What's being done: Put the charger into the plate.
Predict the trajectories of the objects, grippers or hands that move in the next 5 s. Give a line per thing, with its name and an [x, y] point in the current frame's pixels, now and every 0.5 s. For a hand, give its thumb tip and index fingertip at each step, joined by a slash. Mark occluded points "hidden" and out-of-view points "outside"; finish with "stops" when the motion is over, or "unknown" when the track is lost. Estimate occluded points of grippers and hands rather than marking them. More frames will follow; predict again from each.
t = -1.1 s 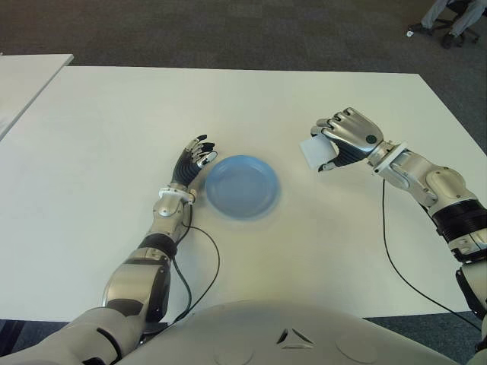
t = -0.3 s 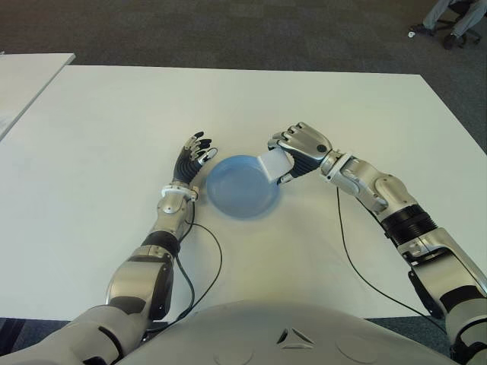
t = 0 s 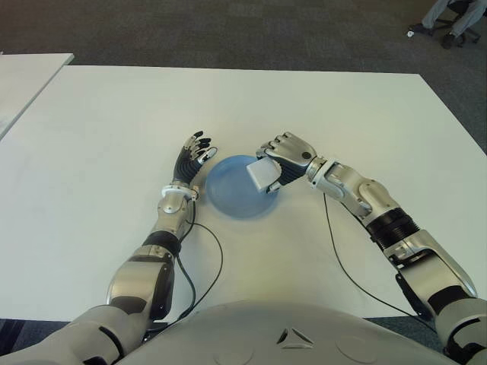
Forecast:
white square charger: [264, 173] [253, 189] stops
right robot hand: [267, 192]/[258, 158] [259, 205]/[247, 173] [256, 206]/[245, 174] [257, 205]/[240, 170] [249, 200]/[237, 167] [242, 188]/[234, 157] [242, 171]/[237, 140] [266, 134]/[268, 109] [287, 111]/[296, 93] [289, 133]/[301, 117] [285, 142]/[296, 127]

